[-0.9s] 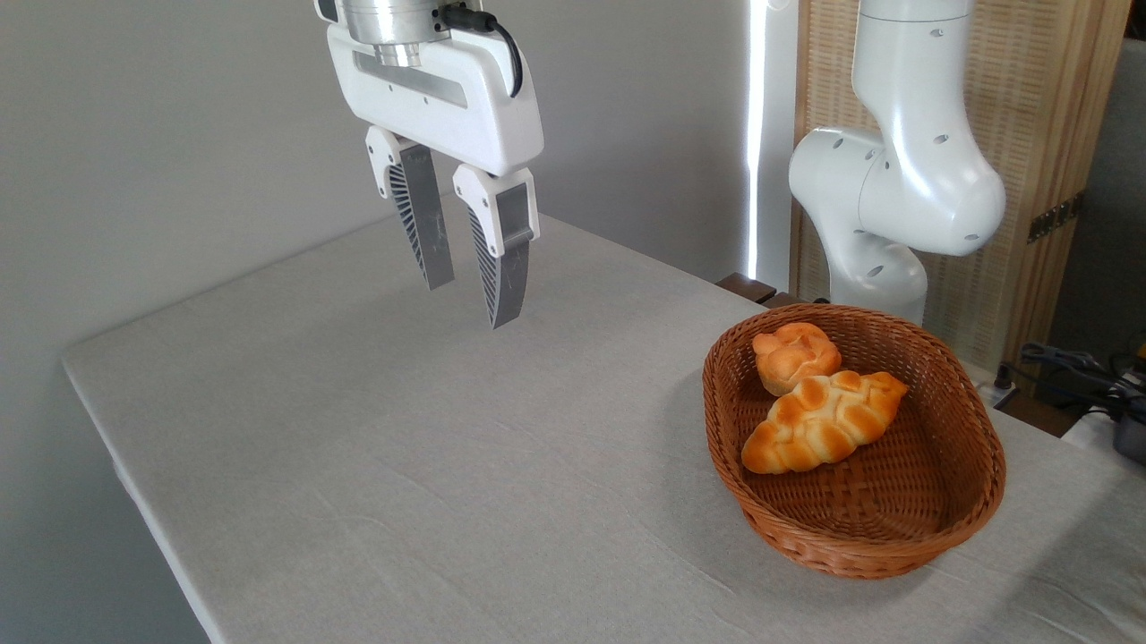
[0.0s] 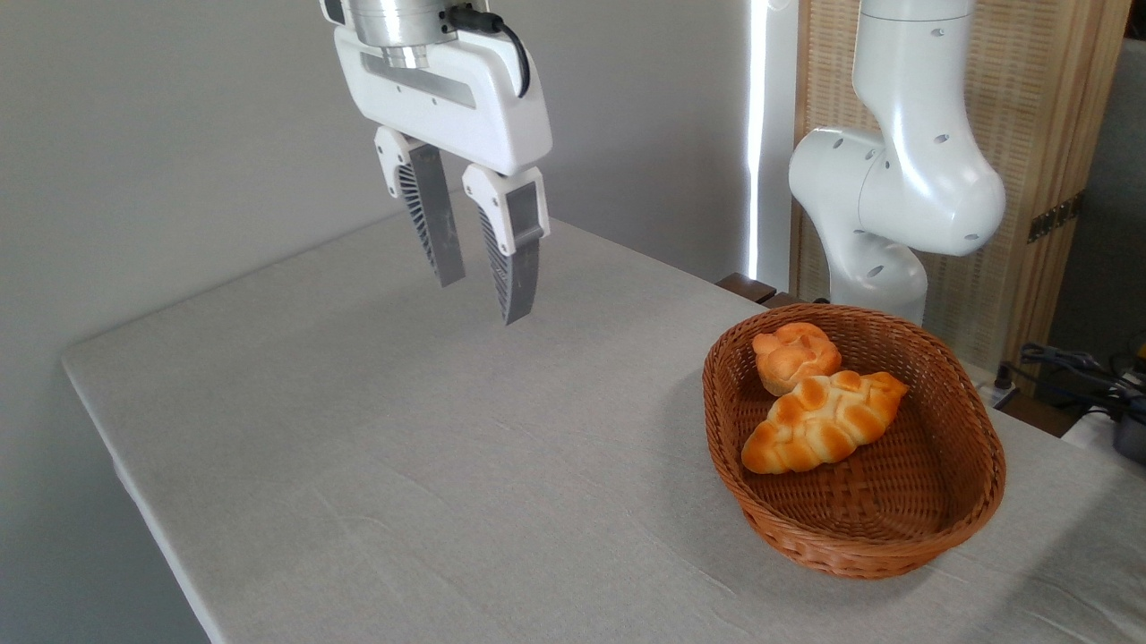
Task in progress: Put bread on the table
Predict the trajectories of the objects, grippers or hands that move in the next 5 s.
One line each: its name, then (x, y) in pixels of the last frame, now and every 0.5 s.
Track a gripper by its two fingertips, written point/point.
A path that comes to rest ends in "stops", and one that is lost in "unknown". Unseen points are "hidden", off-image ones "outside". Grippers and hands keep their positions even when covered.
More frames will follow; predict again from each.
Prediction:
long braided bread loaf: (822, 422) (822, 422) (822, 422) (822, 422) (822, 422) (822, 422) (822, 422) (820, 426) (829, 420) (838, 415) (847, 410)
robot gripper: (451, 281)/(518, 320) (597, 273)/(659, 320) (724, 335)/(788, 392) (807, 396)/(873, 468) (821, 405)/(885, 482) (806, 399)/(870, 474) (791, 401)/(854, 471) (784, 406)/(836, 471) (799, 402)/(842, 454) (814, 398)/(848, 438) (829, 394)/(854, 422)

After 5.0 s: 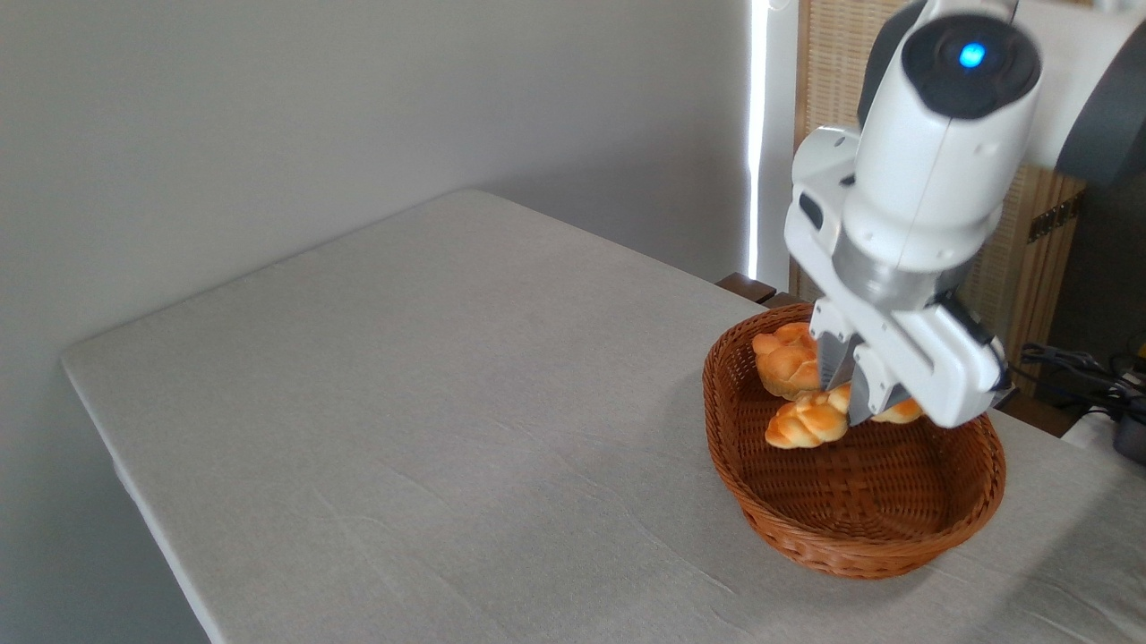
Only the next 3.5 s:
long braided bread loaf: (847, 410) (679, 408) (511, 406) (408, 409) (406, 429) stops
robot gripper: (829, 394)/(854, 422) (661, 396)/(682, 422) (493, 398)/(510, 421) (389, 396)/(408, 422) (382, 370)/(419, 416) (399, 313)/(450, 357) (406, 294)/(461, 336) (414, 276)/(472, 315)

